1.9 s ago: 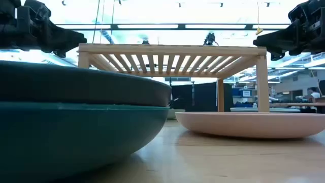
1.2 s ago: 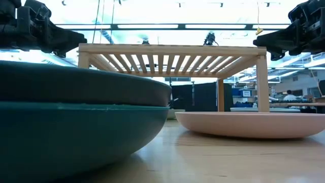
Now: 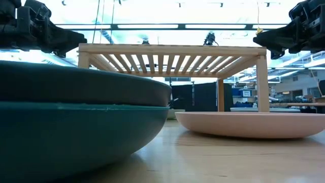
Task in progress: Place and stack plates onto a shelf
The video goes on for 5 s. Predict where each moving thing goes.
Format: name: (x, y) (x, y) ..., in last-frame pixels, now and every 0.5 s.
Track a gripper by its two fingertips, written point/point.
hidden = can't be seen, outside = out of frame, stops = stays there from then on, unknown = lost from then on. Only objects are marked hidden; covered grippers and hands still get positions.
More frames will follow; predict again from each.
pale blue plate: (265, 111) (265, 111) (265, 111) (265, 111) (265, 111) (265, 111) (265, 111) (265, 111) (265, 111) (258, 111) (256, 107)
robot's right gripper: (256, 37)/(253, 41) (255, 17)/(254, 21) (258, 23)/(261, 26) (240, 37)/(244, 38) (240, 58)/(243, 59) (243, 85)/(245, 86) (252, 101)/(254, 102) (253, 104)/(254, 103) (254, 112)/(254, 111) (254, 111)/(254, 111) (255, 103)/(255, 103)

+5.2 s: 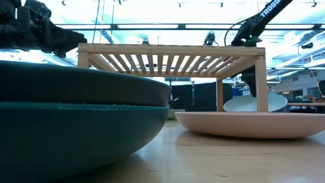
pale blue plate: (255, 105) (251, 90) (243, 71) (230, 49) (212, 28) (209, 14) (208, 27) (208, 41) (213, 51) stops
robot's right gripper: (255, 96)/(255, 96) (249, 78)/(249, 78) (247, 57)/(247, 57) (234, 40)/(234, 40) (216, 29)/(216, 29) (212, 25)/(212, 25) (212, 45)/(212, 45) (212, 50)/(212, 50) stops

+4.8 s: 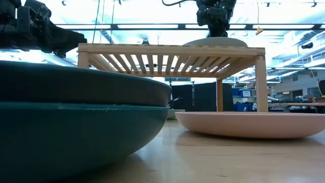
robot's left gripper: (86, 41)/(83, 37) (87, 41)/(84, 36) (78, 37)/(76, 31) (80, 38)/(81, 35) (87, 56)/(89, 55) (82, 87)/(85, 86) (79, 101)/(81, 101) (79, 107)/(81, 108) (76, 115)/(78, 115) stops
robot's right gripper: (210, 49)/(211, 50) (215, 49)/(215, 51) (215, 35)/(215, 37) (214, 27)/(214, 29) (214, 27)/(214, 29) (214, 27)/(214, 29) (214, 27)/(214, 29) (214, 27)/(214, 29) (215, 27)/(214, 29) (218, 21)/(218, 24) (223, 39)/(223, 41)

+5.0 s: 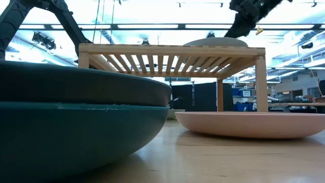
dark teal plate: hidden hidden hidden hidden (108, 64) (121, 47) (134, 31) (141, 20) (146, 27) (148, 36) (150, 35)
robot's left gripper: (77, 115)/(78, 115) (75, 109)/(75, 109) (78, 99)/(78, 99) (82, 79)/(82, 79) (97, 50)/(97, 50) (113, 35)/(114, 35) (123, 31)/(123, 31) (130, 24)/(130, 23) (137, 37)/(137, 37) (137, 42)/(137, 42) (137, 42)/(137, 42)
robot's right gripper: (223, 39)/(223, 41) (224, 46)/(224, 47) stops

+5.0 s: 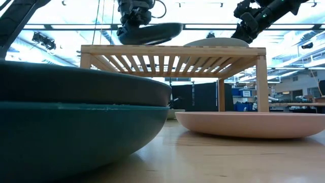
dark teal plate: (150, 35) (150, 36) (145, 41) (140, 47) stops
robot's left gripper: (137, 42)/(137, 42) (136, 44)/(136, 44) (125, 59)/(125, 59) (127, 60)/(128, 59) (127, 61)/(129, 59) (128, 62)/(131, 59) (125, 54)/(127, 51) (115, 30)/(117, 26) (87, 53)/(87, 50) (65, 89)/(64, 87) (62, 95)/(61, 94)

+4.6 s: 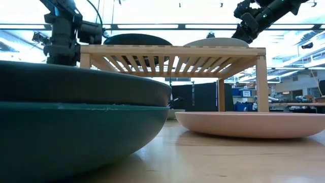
robot's left gripper: (63, 93)/(61, 91) (62, 96)/(60, 95) (59, 101)/(57, 100) (58, 102)/(58, 101) (58, 101)/(60, 99) (59, 101)/(60, 98) (54, 108)/(54, 106) (56, 112)/(55, 110) stops

